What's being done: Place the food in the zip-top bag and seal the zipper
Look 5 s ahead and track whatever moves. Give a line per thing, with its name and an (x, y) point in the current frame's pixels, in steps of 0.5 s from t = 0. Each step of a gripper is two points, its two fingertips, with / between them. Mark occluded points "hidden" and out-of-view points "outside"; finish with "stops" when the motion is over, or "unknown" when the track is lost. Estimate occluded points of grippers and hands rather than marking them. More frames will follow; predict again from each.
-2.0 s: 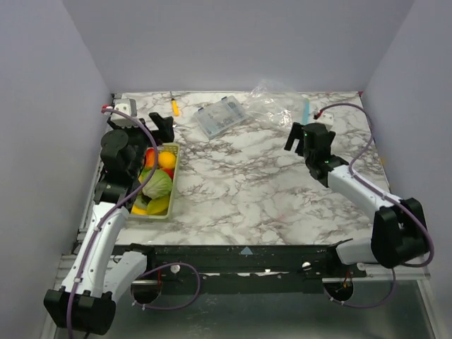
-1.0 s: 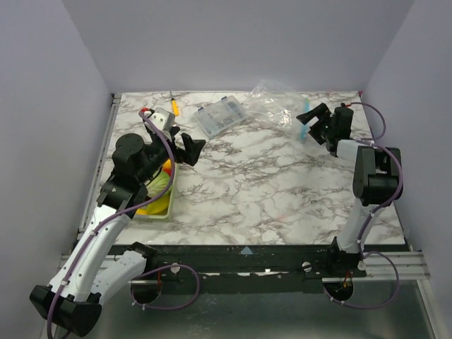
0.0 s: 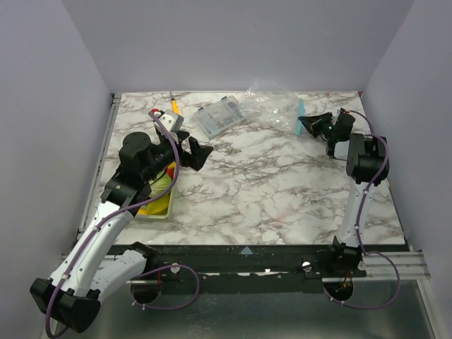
clear zip-top bag with blue zipper: (272, 109) (282, 123) (351, 138) (263, 167) (255, 169) (248, 169) (242, 171) (239, 173) (238, 175) (240, 173) (242, 172)
robot's left gripper: (190, 134)/(213, 147) (195, 136)/(216, 149) (205, 143)/(223, 150) (208, 144)/(225, 148) (209, 153)/(221, 152) (217, 165)/(225, 163) (223, 168)/(226, 167) stops
robot's right gripper: (299, 119)/(299, 119) (309, 124)/(309, 124) (340, 119)/(340, 119) (248, 176)/(248, 176) (235, 177)/(235, 177) (228, 179)/(228, 179) (221, 183)/(221, 183) (214, 184)/(229, 181) (220, 169)/(233, 168) (236, 172)/(236, 172) (262, 165)/(262, 165)

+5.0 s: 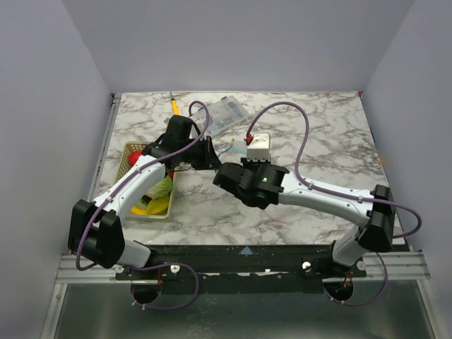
clear zip-top bag with blue zipper: (242, 172) (243, 171) (244, 170) (244, 170) (244, 170) (244, 170) (242, 170) (240, 171) (233, 173) (228, 174) (225, 173)
green cabbage: (157, 184) (157, 184) (157, 184) (157, 184) (157, 183) (166, 177) (212, 170) (221, 171) (215, 172) (213, 178) (214, 176)
robot's left gripper: (223, 167)/(223, 167) (204, 170)/(220, 172) (150, 168)/(175, 161) (141, 187)/(162, 172) (146, 189)/(164, 173) (151, 176)/(160, 168) (210, 166)/(216, 170) (217, 166)/(222, 167) (207, 169)/(217, 169) (206, 175)/(219, 173) (201, 175)/(217, 171)
robot's right gripper: (262, 165)/(262, 165) (249, 166)/(249, 166) (249, 167)/(249, 167) (247, 167)/(247, 167) (247, 168)/(247, 168) (246, 169)/(246, 169) (241, 168)/(241, 168) (240, 167)/(240, 167) (231, 165)/(231, 165) (224, 167)/(224, 167) (224, 165)/(224, 165)

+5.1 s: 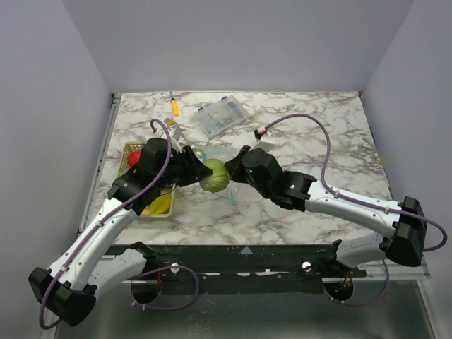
clear zip-top bag with blue zipper: (224, 173) (223, 170) (226, 177) (219, 178) (221, 177) (237, 175) (250, 173) stops
green cabbage: (214, 175) (211, 173) (236, 176) (225, 187) (219, 191) (236, 190) (258, 186) stops
robot's left gripper: (204, 173)/(211, 171) (204, 170)/(210, 169) (188, 165)/(211, 166) (194, 193)/(212, 192) (212, 171)/(212, 171) (219, 179)/(222, 178) (170, 170)/(195, 169) (149, 180)/(169, 165) (157, 184)/(171, 169) (159, 186)/(170, 171) (153, 177)/(164, 164)
robot's right gripper: (225, 165)/(225, 165) (215, 164)/(215, 164) (224, 167)/(224, 167) (224, 163)/(224, 163) (234, 163)/(234, 163) (252, 163)/(252, 163) (263, 163)/(263, 163) (265, 163)/(265, 163) (263, 163)/(263, 163) (261, 162)/(261, 162) (257, 163)/(257, 163)

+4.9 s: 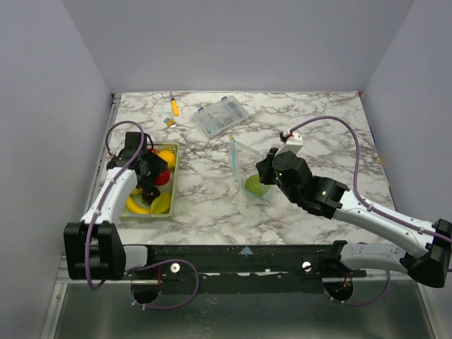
clear zip-top bag with blue zipper: (251, 172) (248, 172) (246, 174) (246, 176) (246, 179) (246, 179) (244, 176) (239, 179) (241, 182) (234, 173) (236, 176)
green cabbage: (257, 185) (255, 186) (254, 186) (252, 186) (249, 186) (249, 186) (237, 182) (234, 185) (244, 184) (219, 181) (228, 180)
red pomegranate: (160, 176) (196, 162) (239, 160) (243, 183) (251, 196) (251, 197) (245, 194) (243, 199) (253, 201) (237, 196) (241, 197)
robot's left gripper: (154, 182)/(164, 168) (188, 166)/(201, 163) (230, 157)/(242, 167) (221, 158)/(244, 168) (205, 157)/(228, 168) (219, 186)/(236, 189) (236, 184)/(236, 184) (229, 182)/(230, 182) (224, 188)/(224, 188) (225, 173)/(225, 173) (222, 176)/(223, 176)
robot's right gripper: (258, 164)/(258, 164) (256, 163)/(256, 163) (255, 161)/(255, 161) (254, 161)/(254, 161) (254, 162)/(254, 162) (252, 162)/(252, 162) (256, 150)/(256, 150) (250, 157)/(250, 157) (254, 162)/(254, 162) (252, 151)/(252, 151) (253, 158)/(253, 158)

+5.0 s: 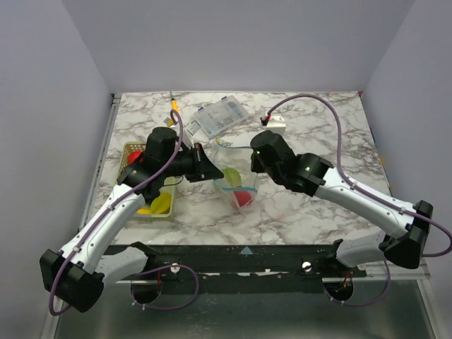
clear zip-top bag with blue zipper: (236, 176) (241, 179) (245, 178) (246, 179) (247, 180) (248, 181) (248, 180) (248, 180) (247, 181) stops
green cabbage: (229, 180) (239, 181) (243, 180) (244, 180) (246, 181) (247, 182) (247, 182) (247, 182) (245, 182) stops
red pomegranate: (242, 197) (251, 200) (256, 200) (260, 199) (263, 200) (267, 200) (265, 200) (264, 201) stops
dark purple mangosteen: (150, 194) (150, 194) (150, 194) (150, 194) (147, 191) (145, 189) (185, 178) (229, 171) (234, 175) (238, 188) (244, 195)
yellow starfruit: (161, 203) (161, 203) (161, 203) (161, 203) (162, 202) (162, 201) (163, 199) (165, 196) stops
robot's left gripper: (223, 175)/(223, 175) (226, 179)/(227, 179) (193, 177)/(214, 177) (139, 196)/(161, 181) (145, 206)/(159, 188) (143, 198)/(151, 188) (164, 164)/(176, 159) (227, 171)/(234, 180) (228, 164)/(240, 169) (210, 156)/(234, 162) (183, 168)/(207, 173)

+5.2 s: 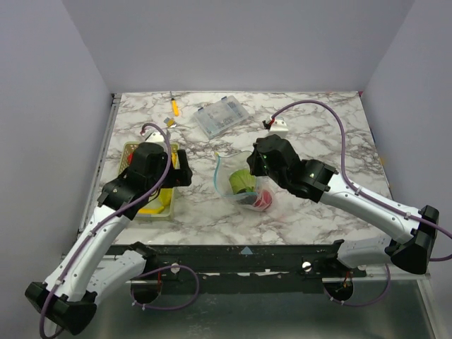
yellow starfruit: (165, 194) (165, 194) (164, 195) (163, 195) (157, 186) (176, 165) (206, 171) (235, 177) (235, 188) stops
robot's left gripper: (166, 173)/(192, 172) (150, 193)/(170, 182) (157, 198)/(172, 185) (159, 200)/(172, 189) (150, 193)/(161, 184) (172, 177)/(184, 172) (223, 174)/(229, 181) (230, 180)/(243, 179) (222, 175)/(237, 176) (193, 172)/(213, 174) (149, 188)/(169, 175)

